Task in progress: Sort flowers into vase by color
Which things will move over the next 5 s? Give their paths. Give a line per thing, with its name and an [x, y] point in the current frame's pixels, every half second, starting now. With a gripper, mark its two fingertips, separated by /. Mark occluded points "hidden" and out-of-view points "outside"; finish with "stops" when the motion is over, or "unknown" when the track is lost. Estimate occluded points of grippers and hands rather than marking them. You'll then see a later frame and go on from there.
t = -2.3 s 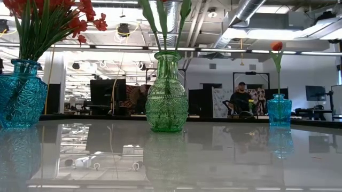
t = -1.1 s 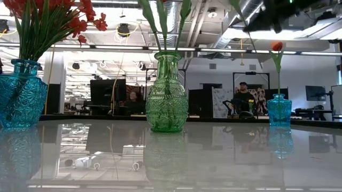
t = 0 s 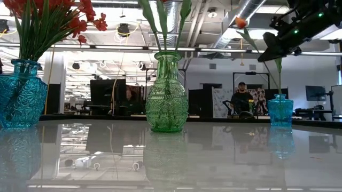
orange tulip: [256, 50] [258, 60] [255, 66] stops
robot's right gripper: [258, 61]/[259, 61] [261, 73]/[261, 73] [261, 73]/[263, 73] [264, 65]/[270, 66] [266, 51]/[270, 55] [263, 37]/[264, 47] [248, 22]/[245, 35] [241, 21]/[238, 34] [236, 20]/[234, 34] stops

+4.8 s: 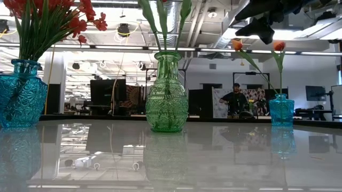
robot's right gripper: [235, 20]/[235, 36] [235, 18]/[235, 35] [236, 18]/[236, 35] [236, 18]/[236, 35] [236, 19]/[236, 35] [236, 20]/[235, 35] [238, 17]/[236, 32] [243, 13]/[238, 29] stops

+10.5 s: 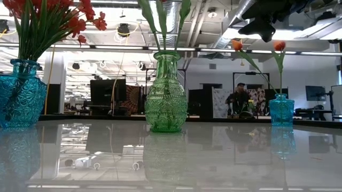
robot's right gripper: [242, 19]/[238, 34] [242, 19]/[238, 34] [239, 14]/[236, 30] [235, 7]/[232, 24] [234, 11]/[231, 28] [230, 10]/[228, 26] outside outside outside outside outside

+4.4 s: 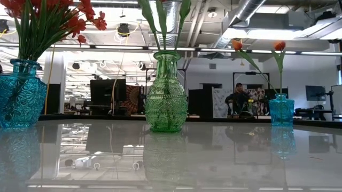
orange tulip: hidden hidden hidden hidden hidden hidden [261, 15] [263, 26] [264, 36] [264, 41] [265, 46]
robot's right gripper: outside outside outside outside outside outside outside [265, 38]/[265, 38] [265, 50]/[265, 50] [265, 52]/[265, 52] [266, 61]/[266, 61]

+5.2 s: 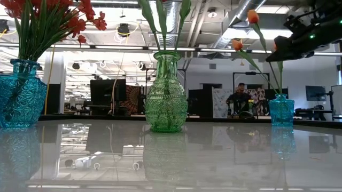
orange tulip: [255, 66] [260, 66] [266, 66] [269, 66] stops
orange tulip: [265, 48] [269, 50] [274, 53] [274, 55] [272, 58] stops
small blue glass vase: [282, 110] [286, 111] [291, 111] stops
dark orange tulip: [279, 66] [287, 65] [294, 63] [299, 62] stops
robot's left gripper: outside outside outside outside outside outside outside outside outside outside [101, 18]/[104, 14]
robot's right gripper: [267, 61]/[267, 61] [269, 60]/[269, 60] [279, 67]/[279, 67] [278, 68]/[279, 69] [275, 68]/[277, 69] [271, 64]/[278, 67] [271, 44]/[275, 50] [270, 23]/[269, 35] [253, 16]/[251, 29] [254, 20]/[254, 21] [254, 22]/[254, 22]

